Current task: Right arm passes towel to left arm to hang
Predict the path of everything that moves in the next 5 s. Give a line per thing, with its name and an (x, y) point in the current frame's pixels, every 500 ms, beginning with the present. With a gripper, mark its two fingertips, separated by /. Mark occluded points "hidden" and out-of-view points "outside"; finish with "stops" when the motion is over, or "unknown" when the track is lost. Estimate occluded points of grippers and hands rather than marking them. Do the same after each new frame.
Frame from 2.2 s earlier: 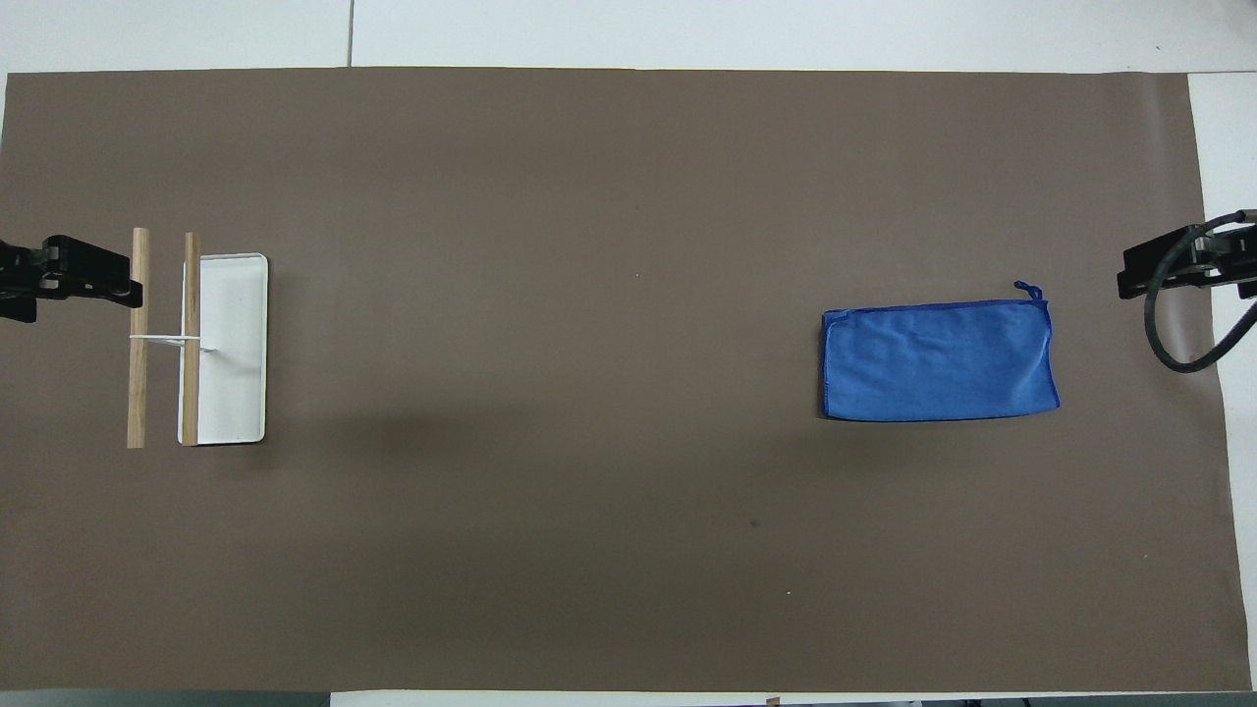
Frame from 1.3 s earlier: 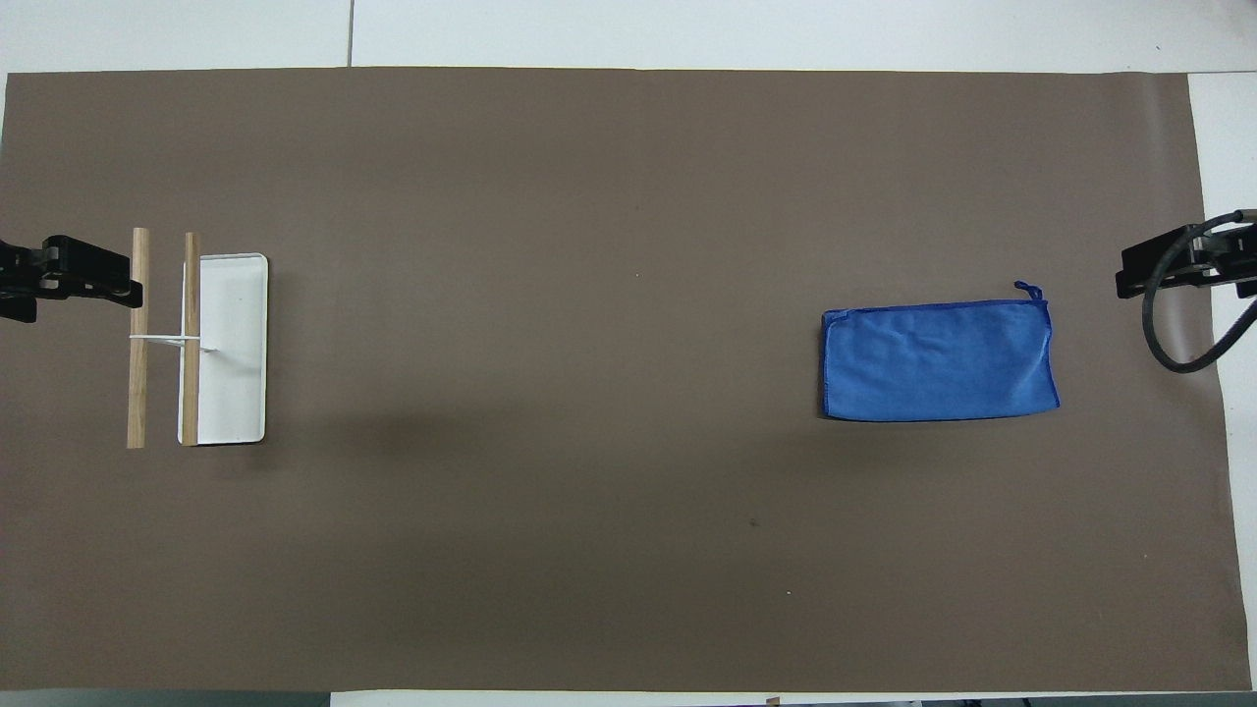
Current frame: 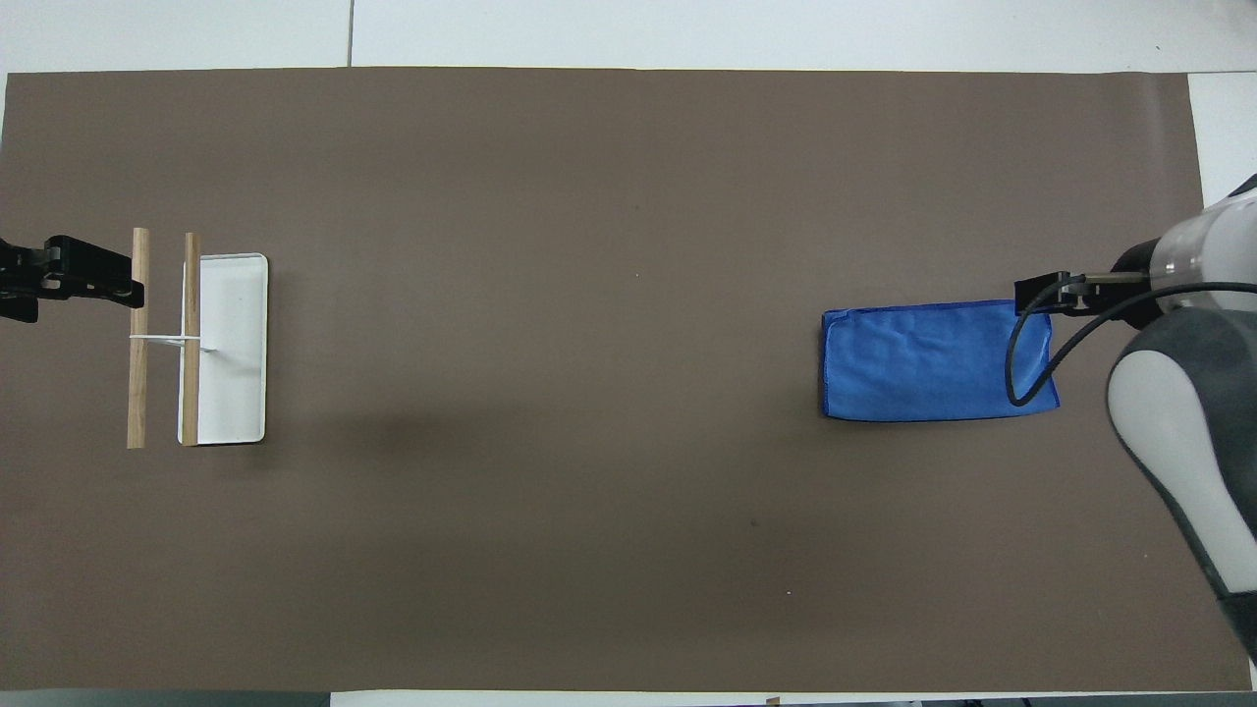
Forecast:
blue towel: (941, 359) (941, 359) (941, 359) (929, 359) (906, 355) (885, 320) (848, 238) (738, 175) (591, 186) (471, 231) (449, 247)
robot's left gripper: (132, 297)/(32, 312) (131, 297)/(31, 312) (131, 297)/(31, 312) (131, 297)/(31, 312) (131, 297)/(31, 312) (131, 297)/(31, 312) (131, 297)/(31, 312) (137, 296)/(37, 311) (246, 272)/(166, 310) (366, 251)/(317, 327) (398, 240)/(389, 331)
robot's right gripper: (1112, 308)/(1022, 305) (1028, 337)/(955, 345) (1028, 346)/(960, 359) (992, 346)/(932, 358) (945, 350)/(934, 352) (925, 306)/(914, 307) (876, 224)/(866, 219) (727, 135)/(721, 122) (609, 140)/(606, 123) (494, 188)/(491, 171) (463, 211)/(459, 196)

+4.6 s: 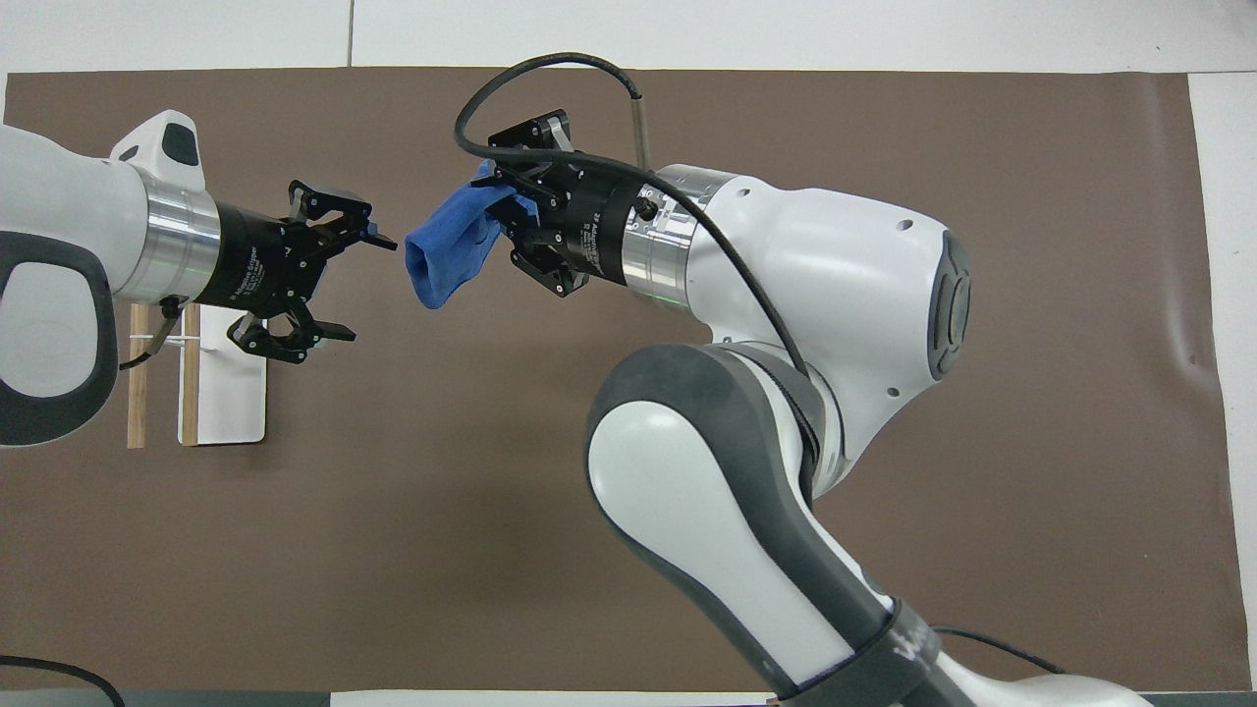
blue towel: (456, 240) (448, 249) (431, 258) (422, 261) (431, 257) (423, 254) (350, 276) (286, 303) (199, 300) (146, 302) (151, 308)
robot's left gripper: (382, 245)/(342, 327) (399, 244)/(393, 334) (424, 257)/(431, 344) (433, 259)/(443, 322) (428, 276)/(428, 278) (388, 268)/(388, 269) (297, 261)/(296, 263) (228, 264)/(227, 265) (109, 263)/(108, 265) (8, 268)/(7, 269) (11, 296)/(11, 298)
robot's right gripper: (480, 195)/(477, 179) (464, 211)/(461, 195) (449, 225)/(446, 210) (448, 225)/(445, 210) (452, 223)/(449, 208) (544, 205)/(520, 140) (768, 196)/(713, 151) (947, 240)/(867, 230) (1129, 283)/(1030, 267) (1206, 301)/(1097, 289) (1209, 315)/(1102, 302)

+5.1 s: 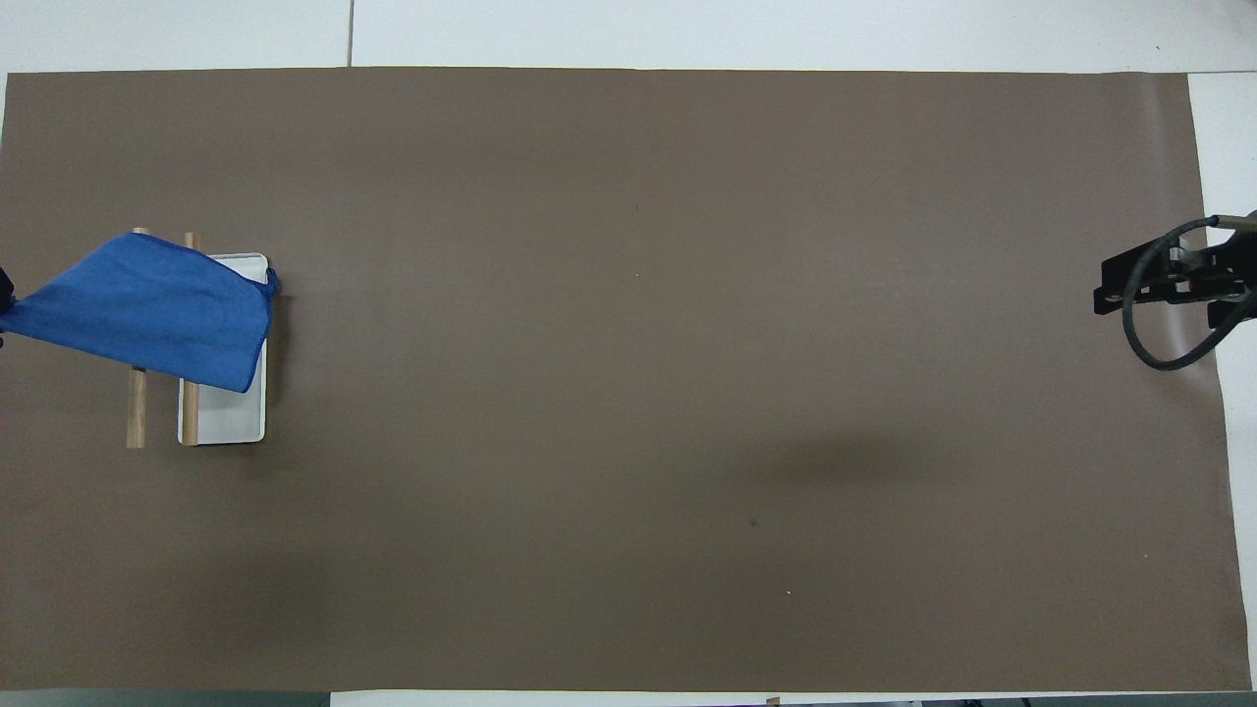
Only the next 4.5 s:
blue towel: (153, 310) (170, 314) (194, 314) stops
robot's left gripper: (15, 308)/(15, 309) (21, 319)/(17, 343) (1, 278)/outside (32, 203)/(5, 290) (160, 199)/(98, 267) (191, 253)/(100, 288) (182, 302)/(84, 316) (168, 305)/(70, 319) (147, 305)/(45, 318) (142, 288)/(40, 287)

